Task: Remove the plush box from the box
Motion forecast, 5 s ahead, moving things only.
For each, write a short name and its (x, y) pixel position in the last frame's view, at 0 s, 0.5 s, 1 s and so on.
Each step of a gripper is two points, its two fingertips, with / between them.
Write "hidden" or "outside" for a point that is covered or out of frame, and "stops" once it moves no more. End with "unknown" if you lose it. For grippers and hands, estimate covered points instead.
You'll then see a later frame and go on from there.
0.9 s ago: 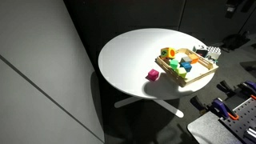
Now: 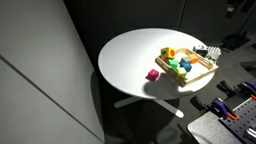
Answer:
black robot gripper: (228, 18)/(244, 12) (227, 18)/(242, 12) (219, 16)/(235, 12) (210, 24)/(225, 20) (200, 30)/(214, 27) (198, 32)/(211, 29) (196, 33)/(209, 30) (183, 37)/(196, 34) (174, 41)/(186, 39) (169, 45)/(180, 43) (167, 47)/(176, 45)

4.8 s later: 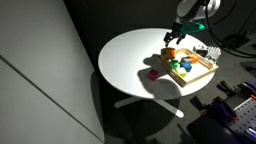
colorful plush cube: (168, 53) (168, 53) (168, 54) (168, 52) (168, 45) (162, 42) (151, 45) stops
black robot gripper: (166, 47)/(177, 44) (167, 48)/(174, 46) (168, 49)/(172, 48) (168, 47)/(170, 47) (169, 40)/(171, 40) (168, 35)/(173, 35) (165, 34)/(176, 34) (169, 35)/(182, 33) (176, 33)/(190, 30) (182, 29)/(197, 25) (187, 24)/(202, 21)

